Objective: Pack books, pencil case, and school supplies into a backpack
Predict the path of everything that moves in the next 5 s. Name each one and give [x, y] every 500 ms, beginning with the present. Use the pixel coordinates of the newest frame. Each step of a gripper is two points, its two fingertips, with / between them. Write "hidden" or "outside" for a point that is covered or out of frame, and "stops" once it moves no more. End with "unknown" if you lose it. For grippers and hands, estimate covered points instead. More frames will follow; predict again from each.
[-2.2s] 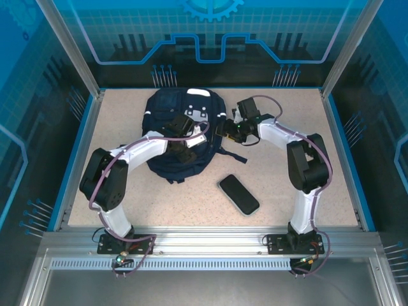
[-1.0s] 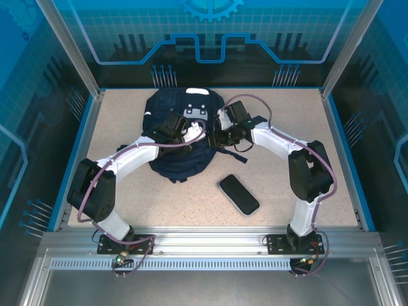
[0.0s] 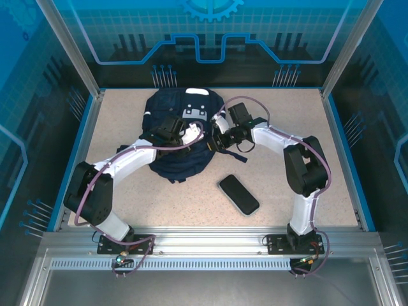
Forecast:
left gripper: [189, 150]/[182, 156] [189, 150]/[182, 156] [192, 147]/[186, 154] [195, 146]/[189, 153] [196, 144]/[190, 152] [196, 142]/[190, 151] [196, 140]/[191, 150] [195, 138]/[194, 150] [196, 147]/[198, 158] [196, 148]/[198, 155] [190, 151]/[192, 157]
right gripper: [208, 143]/[211, 150] [209, 143]/[212, 150] [212, 144]/[215, 151] [204, 153]/[208, 161] [208, 142]/[209, 151] [210, 130]/[210, 139] [204, 126]/[204, 134] [198, 125]/[198, 132] [194, 126]/[194, 131] [193, 128]/[194, 132] [193, 131]/[194, 135]

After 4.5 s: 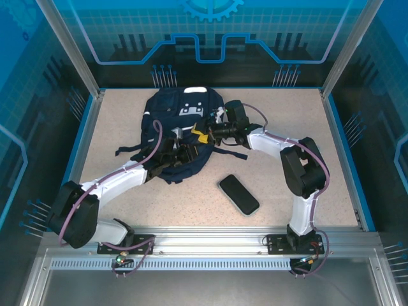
navy blue backpack: [181, 133] [181, 133] [182, 133] [184, 134] [186, 136] [188, 138] [191, 138] [193, 138] [196, 136] stops
left gripper: [196, 148]/[198, 155] [190, 151]/[192, 157] [180, 155]/[181, 160] [180, 157]/[181, 161] [193, 160]/[193, 164] [183, 160]/[183, 164] [169, 157]/[170, 161] [164, 150]/[164, 154] [163, 143]/[164, 147] [163, 129]/[166, 140] [198, 150]/[193, 161]
right gripper: [193, 128]/[194, 132] [193, 131]/[194, 135] [197, 132]/[198, 136] [200, 131]/[208, 145] [195, 140]/[203, 151] [199, 136]/[206, 145] [203, 133]/[210, 140] [205, 131]/[210, 139] [207, 128]/[212, 136] [208, 128]/[214, 136] [207, 124]/[213, 132]

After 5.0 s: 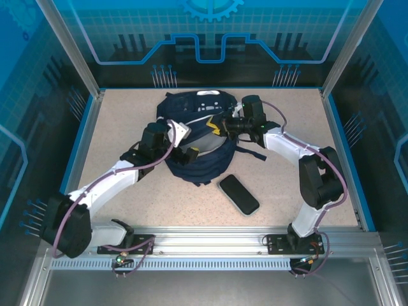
black pencil case: [239, 194] [239, 194] [239, 194] [239, 194] [240, 187] [241, 178] [241, 169] [216, 153] [206, 146] [203, 143] hidden
left gripper: [198, 150]/[193, 161] [197, 139]/[192, 147] [196, 130]/[192, 136] [194, 126]/[191, 131] stops
right gripper: [207, 124]/[213, 132] [214, 127]/[221, 136] [223, 143]/[228, 152] [238, 177]/[231, 187] [243, 181]/[233, 190] [246, 176]/[234, 184] [249, 172]/[236, 178] [223, 152]/[209, 160] [214, 150]/[211, 164] [208, 150]/[208, 162] [203, 142]/[202, 154]

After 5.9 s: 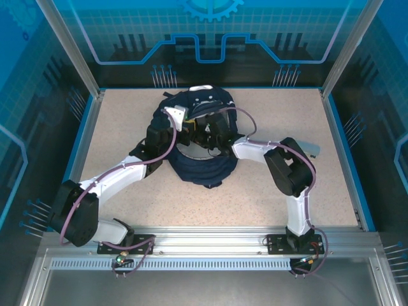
navy blue backpack: [198, 135] [200, 134] [202, 133] [203, 132] [203, 132] [205, 132] [207, 133] [215, 138] stops
left gripper: [193, 122]/[191, 127] [189, 121]/[189, 128] [184, 120]/[187, 128] [180, 121]/[183, 132] [177, 134]/[171, 150] [183, 138]/[177, 152] [189, 142]/[182, 155] [206, 152]/[197, 165] [208, 153]/[200, 165] [208, 152]/[200, 163] [208, 152]/[200, 162]
right gripper: [194, 124]/[193, 136] [207, 134]/[205, 146] [220, 144]/[217, 156] [228, 153]/[225, 164] [219, 154]/[215, 164] [222, 149]/[220, 160] [226, 144]/[224, 156] [226, 152]/[223, 164] [214, 166]/[211, 176] [210, 164]/[207, 173] [205, 162]/[204, 168]

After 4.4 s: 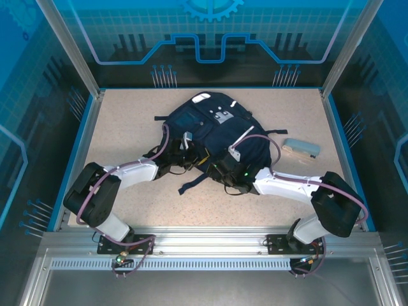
navy blue backpack: [218, 138] [218, 138] [218, 138] [218, 138] [217, 138] [212, 138] [202, 136] [198, 135] stops
left gripper: [208, 152]/[200, 164] [208, 152]/[200, 162] [209, 151]/[201, 161] [209, 150]/[202, 159] [207, 150]/[201, 158] [196, 145]/[188, 154] [177, 140]/[167, 155] [172, 145]/[163, 163] [175, 149]/[167, 165] [177, 151]/[170, 163] [176, 153]/[170, 163]
right gripper: [211, 164]/[208, 175] [204, 162]/[202, 167] [211, 164]/[210, 170] [218, 167]/[217, 172] [230, 171]/[229, 177] [230, 171]/[231, 179] [201, 164]/[203, 174] [186, 160]/[189, 170] [185, 160]/[187, 171] [195, 164]/[197, 173] [207, 164]/[209, 172]

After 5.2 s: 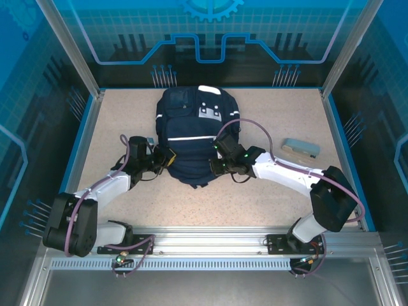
navy blue backpack: [198, 135] [197, 135] [196, 135] [194, 135] [186, 135] [180, 134] [181, 134] [181, 134] [181, 134] [186, 135] [192, 137]
left gripper: [175, 154]/[170, 164] [173, 153]/[167, 163] [171, 153]/[165, 163] [168, 153]/[161, 164] [162, 155]/[155, 170] [158, 156]/[151, 175] [161, 157]/[154, 172] [160, 158]/[154, 170] [161, 157]/[153, 170] [163, 149]/[155, 165] [167, 136]/[168, 145]
right gripper: [210, 163]/[212, 171] [211, 163]/[213, 171] [212, 163]/[214, 171] [209, 163]/[212, 170] [195, 163]/[198, 170] [183, 163]/[187, 170] [185, 162]/[189, 169] [199, 156]/[202, 162] [204, 147]/[207, 153] [215, 138]/[218, 145] [221, 133]/[224, 142]

